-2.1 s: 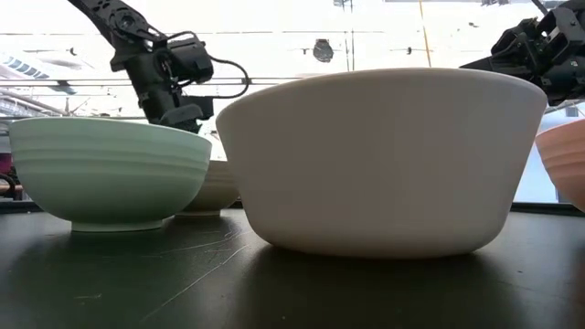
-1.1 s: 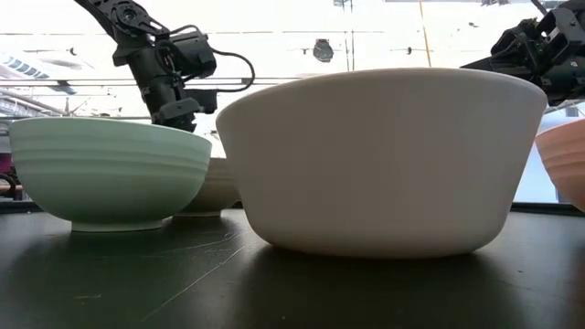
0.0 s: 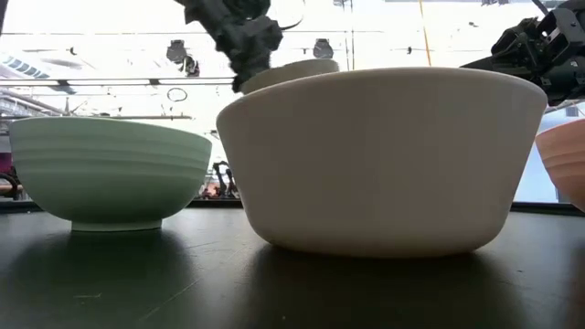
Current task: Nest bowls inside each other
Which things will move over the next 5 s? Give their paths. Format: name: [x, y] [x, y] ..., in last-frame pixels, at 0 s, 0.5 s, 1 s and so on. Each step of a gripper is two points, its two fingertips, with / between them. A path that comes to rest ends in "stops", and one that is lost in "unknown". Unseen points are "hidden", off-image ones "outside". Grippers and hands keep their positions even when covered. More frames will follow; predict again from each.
left gripper: [265, 94]/[270, 92] [310, 118]/[314, 116] [308, 127]/[313, 125] [309, 131]/[314, 129] [309, 133]/[315, 131] [312, 128]/[319, 130] [310, 78]/[314, 90] [308, 11]/[304, 32] outside [158, 31]/[166, 50] [147, 74]/[158, 89]

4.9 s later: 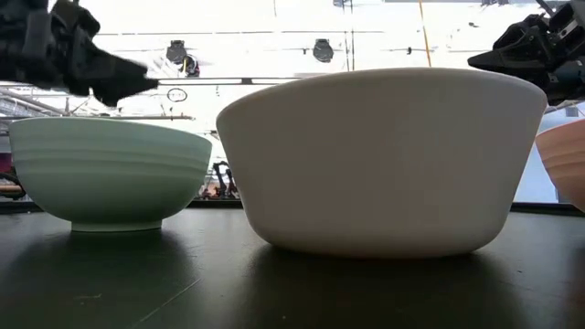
pink bowl: [578, 164] [578, 164] [578, 164] [578, 164] [578, 164] [578, 164] [578, 163] [574, 149] [552, 88] [536, 53] [524, 50]
left gripper: [148, 69]/[159, 83] [144, 98]/[154, 111] [143, 99]/[154, 112] stops
right gripper: [467, 60]/[472, 65] [468, 58]/[472, 64] [458, 34]/[473, 59] [510, 96]/[509, 110] [544, 121]/[534, 131] [572, 137]/[555, 144] [583, 152]/[570, 156] [582, 141]/[574, 144] [561, 84]/[555, 88] [536, 52]/[532, 57] [516, 51]/[512, 56]

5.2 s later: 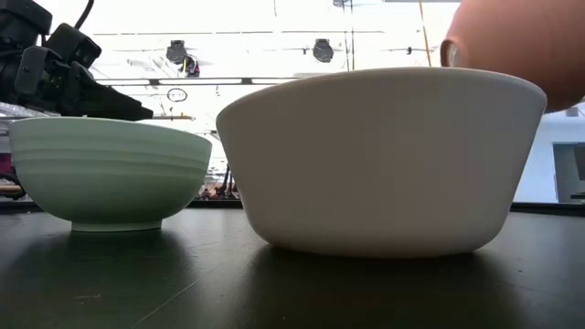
pink bowl: [517, 48] [479, 51] [427, 49] [379, 53] [339, 63] [325, 90] hidden hidden hidden hidden hidden
right gripper: [507, 50]/[504, 56] [472, 55]/[469, 60] [424, 57]/[422, 62] [384, 66]/[383, 70] [351, 78]/[351, 82] [339, 103]/[341, 106] [344, 118]/[346, 121] [342, 122]/[345, 125] [345, 124]/[348, 127] [349, 125]/[351, 128] [347, 130]/[351, 133]

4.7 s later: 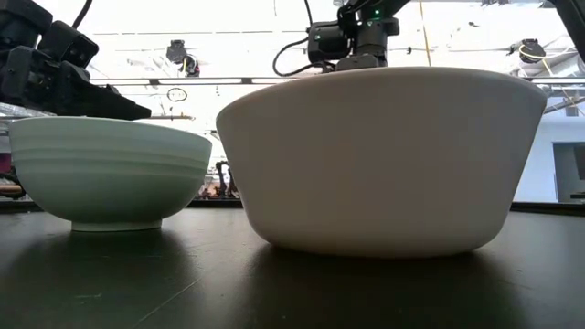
left gripper: [137, 103]/[152, 113] [140, 112]/[152, 117] [142, 120]/[152, 121] [142, 120]/[152, 121] [142, 120]/[152, 121] [142, 120]/[152, 121] [142, 120]/[152, 121] [142, 120]/[152, 121] [142, 120]/[152, 121] [140, 117]/[152, 121] [137, 114]/[152, 121]
right gripper: [350, 126]/[353, 129] [346, 132]/[350, 135] [341, 136]/[347, 139] [341, 129]/[346, 133] [339, 115]/[343, 118] [343, 111]/[347, 115] [347, 111]/[351, 115] [346, 110]/[350, 113] [344, 117]/[348, 121] [340, 102]/[345, 111] [337, 87]/[341, 101]

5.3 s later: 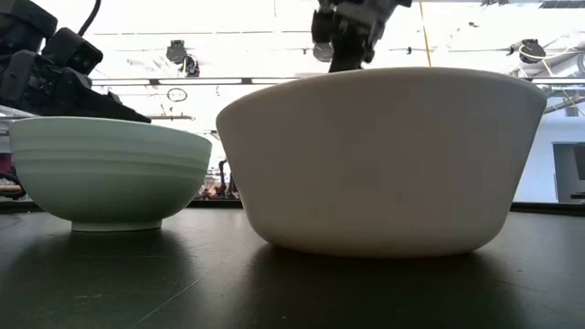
left gripper: [136, 112]/[152, 121] [137, 110]/[152, 119] [138, 107]/[153, 118] [138, 106]/[153, 118] [139, 107]/[153, 119] [138, 111]/[152, 121] [139, 110]/[152, 121] [142, 94]/[156, 109] [143, 63]/[156, 84] [149, 87]/[155, 103] [153, 127]/[152, 133]
right gripper: [335, 79]/[339, 95] [384, 81]/[386, 97] [434, 83]/[432, 98] [456, 99]/[448, 110] [463, 97]/[452, 109] [451, 45]/[440, 58] [462, 36]/[447, 52] [464, 57]/[463, 64] [463, 63]/[466, 67] stops

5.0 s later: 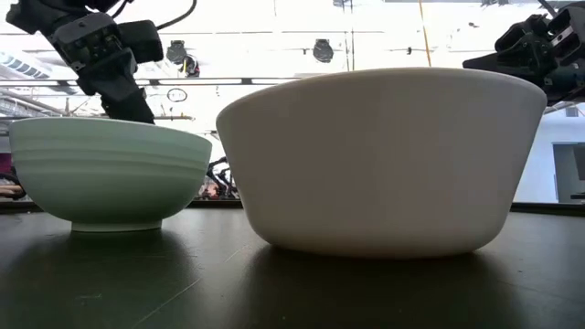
green bowl: [111, 172] [111, 172] [111, 172] [111, 172] [111, 172] [111, 172] [109, 171] [100, 168] [103, 150] [125, 108] [147, 66]
left gripper: [153, 127]/[152, 133] [133, 129]/[136, 138] [123, 124]/[130, 136] [110, 152]/[126, 155] [136, 146]/[149, 149] [132, 155]/[146, 154] [135, 155]/[143, 153] [135, 154]/[142, 152] [142, 138]/[148, 137] [160, 101]/[165, 99] [177, 63]/[182, 62]

